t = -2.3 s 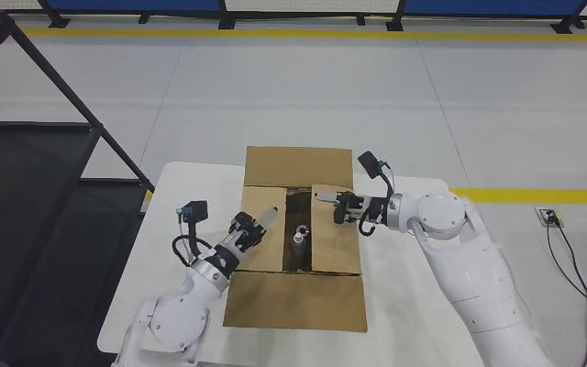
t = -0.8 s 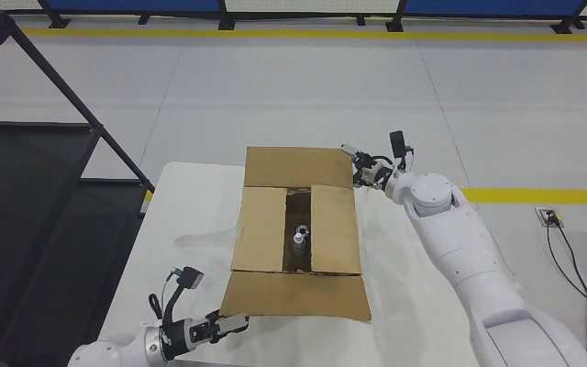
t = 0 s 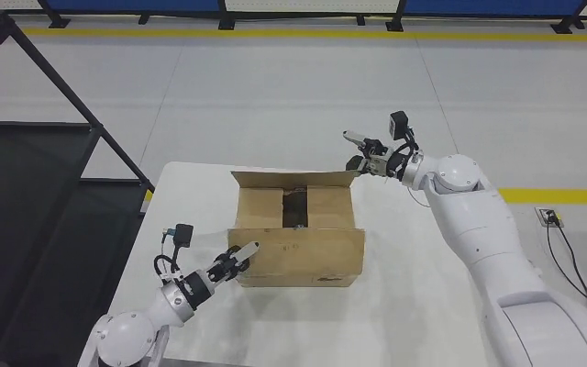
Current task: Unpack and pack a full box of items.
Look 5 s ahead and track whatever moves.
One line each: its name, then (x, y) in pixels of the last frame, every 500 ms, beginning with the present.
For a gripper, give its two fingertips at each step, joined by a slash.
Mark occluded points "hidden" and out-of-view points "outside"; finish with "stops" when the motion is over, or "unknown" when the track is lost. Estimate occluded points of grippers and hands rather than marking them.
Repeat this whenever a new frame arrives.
clear tape strip: (205, 239) (205, 239) (205, 239) (205, 239) (205, 239) (205, 239) (205, 239) (201, 236) (180, 226) (184, 215) (194, 206)
robot's left gripper: (242, 254)/(256, 244) (251, 240)/(276, 227) (259, 232)/(289, 219) (235, 219)/(260, 203) (189, 245)/(202, 223) (195, 264)/(206, 236) (203, 259)/(198, 223) (213, 240)/(201, 204) (192, 225)/(179, 194) (195, 210)/(194, 183) (210, 202)/(222, 177)
robot's right gripper: (345, 131)/(348, 164) (326, 157)/(345, 191) (322, 174)/(338, 213) (326, 187)/(338, 222) (323, 193)/(339, 224) (318, 196)/(335, 226) (315, 196)/(334, 223) (316, 197)/(335, 224) (321, 196)/(338, 224) (325, 194)/(340, 224) (327, 197)/(341, 226)

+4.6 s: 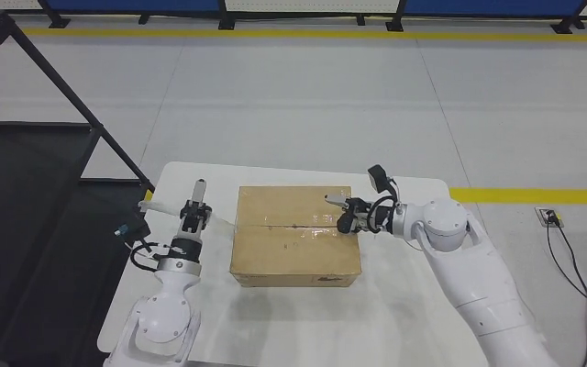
clear tape strip: (186, 213) (199, 203) (222, 196) (239, 204) (255, 212) (270, 219) (282, 222) (285, 223) (287, 226) stops
robot's left gripper: (199, 208)/(201, 181) (215, 201)/(231, 178) (243, 201)/(277, 189) (262, 205)/(302, 197) (276, 209)/(320, 208) (248, 197)/(279, 185) (182, 215)/(195, 194) (193, 219)/(207, 199) (197, 219)/(212, 200) (199, 218)/(216, 199) (191, 221)/(205, 199)
robot's right gripper: (326, 195)/(341, 224) (328, 197)/(341, 226) (331, 198)/(343, 227) (335, 200)/(346, 229) (341, 203)/(349, 231) (350, 193)/(352, 218) (322, 162)/(330, 192) (309, 150)/(324, 187) (304, 175)/(329, 210) (311, 191)/(333, 222) (300, 199)/(319, 223)

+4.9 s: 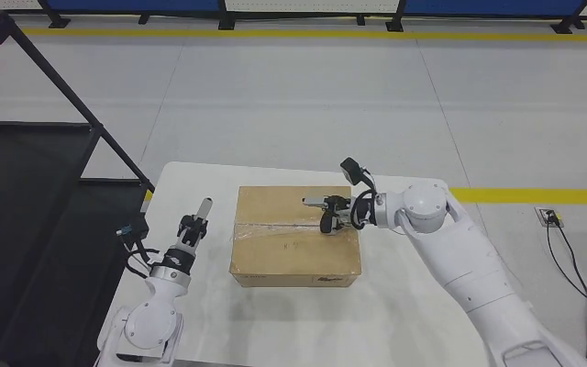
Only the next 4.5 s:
robot's left gripper: (193, 221)/(209, 199) (185, 228)/(196, 205) (176, 235)/(183, 211) (174, 238)/(180, 214) (175, 239)/(182, 215) (179, 235)/(187, 211) (184, 232)/(194, 208) (188, 231)/(200, 208) (193, 230)/(206, 208) (195, 230)/(208, 209)
robot's right gripper: (303, 198)/(322, 223) (281, 197)/(303, 221) (262, 218)/(263, 218) (247, 221)/(247, 221) (236, 227)/(236, 228) (248, 227)/(248, 227) (267, 225)/(267, 226) (288, 224)/(288, 224) (311, 227)/(312, 227) (330, 225)/(330, 225)

